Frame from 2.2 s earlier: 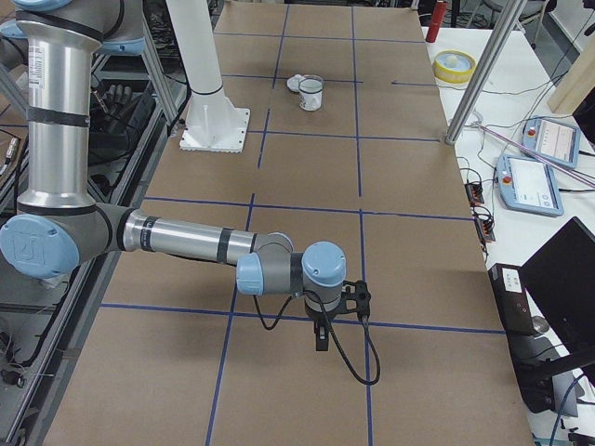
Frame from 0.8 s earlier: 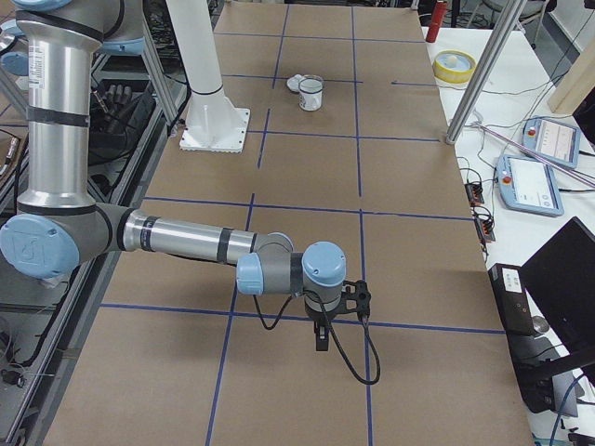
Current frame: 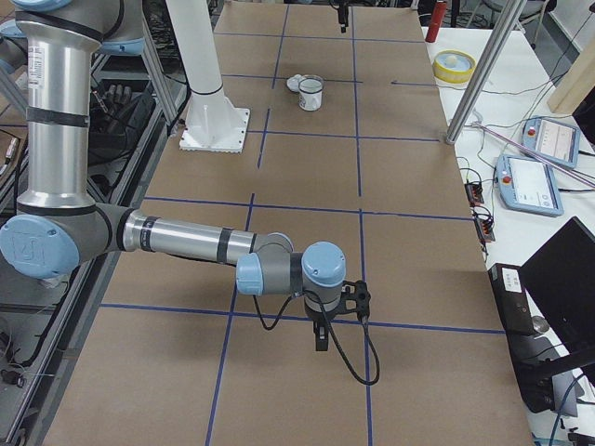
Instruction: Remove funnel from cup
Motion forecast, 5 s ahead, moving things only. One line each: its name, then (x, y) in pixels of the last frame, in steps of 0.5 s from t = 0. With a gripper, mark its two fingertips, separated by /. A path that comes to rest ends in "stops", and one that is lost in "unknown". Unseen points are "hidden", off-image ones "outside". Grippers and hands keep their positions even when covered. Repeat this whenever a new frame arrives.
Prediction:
clear glass funnel: (311, 85) (311, 85) (311, 85) (311, 85) (311, 85) (314, 76) (317, 65) (342, 68) (361, 75) (370, 84) (380, 93)
robot's left gripper: (346, 32)/(343, 37) (334, 62)/(336, 67) (319, 81)/(320, 89) (314, 88)/(314, 96) (312, 94)/(312, 97) (312, 93)/(312, 94) (316, 71)/(316, 71) (348, 61)/(348, 61) (375, 75)/(376, 75) (385, 86)/(386, 85) (384, 87)/(389, 85)

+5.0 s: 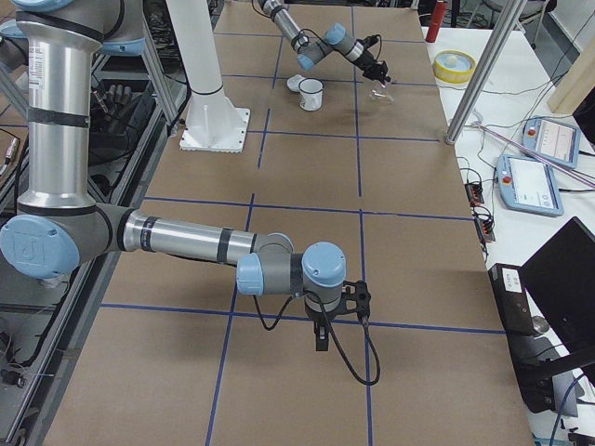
robot's left gripper: (384, 87)/(389, 85) (374, 80)/(385, 75) (348, 60)/(354, 63) (322, 43)/(323, 50) (305, 58)/(304, 66) (299, 72)/(299, 81) (301, 79)/(300, 87) stops

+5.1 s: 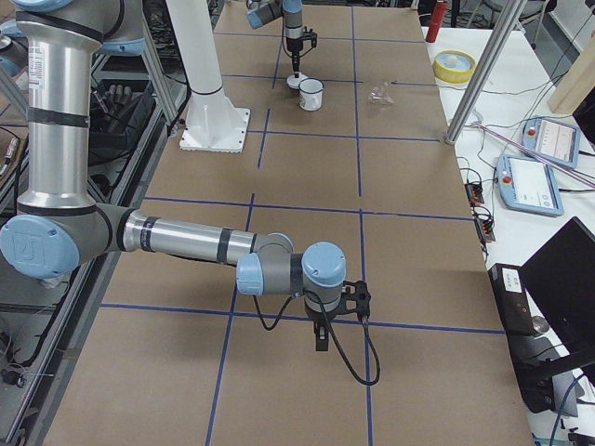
white lid with knob: (297, 81) (299, 70) (303, 73) (307, 76) (308, 79) stops
robot's left gripper: (297, 78)/(296, 82) (297, 59)/(297, 62) (303, 63)/(303, 67) (305, 74)/(306, 79) (306, 77)/(307, 81) (309, 78)/(310, 83) stops

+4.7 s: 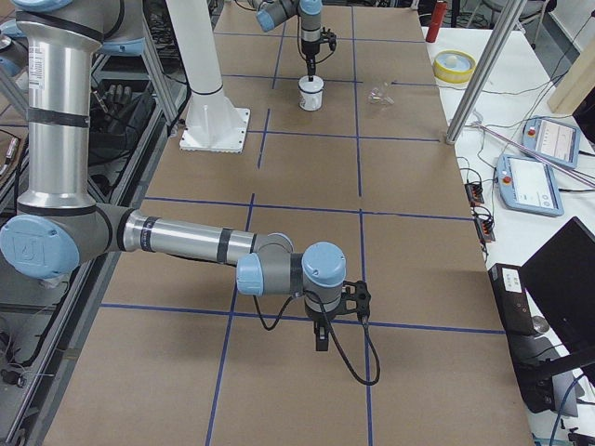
robot's left gripper: (310, 81)/(310, 85) (310, 81)/(311, 86) (310, 81)/(311, 86) (314, 69)/(315, 81) (334, 35)/(330, 44) (335, 0)/(331, 8) outside stops

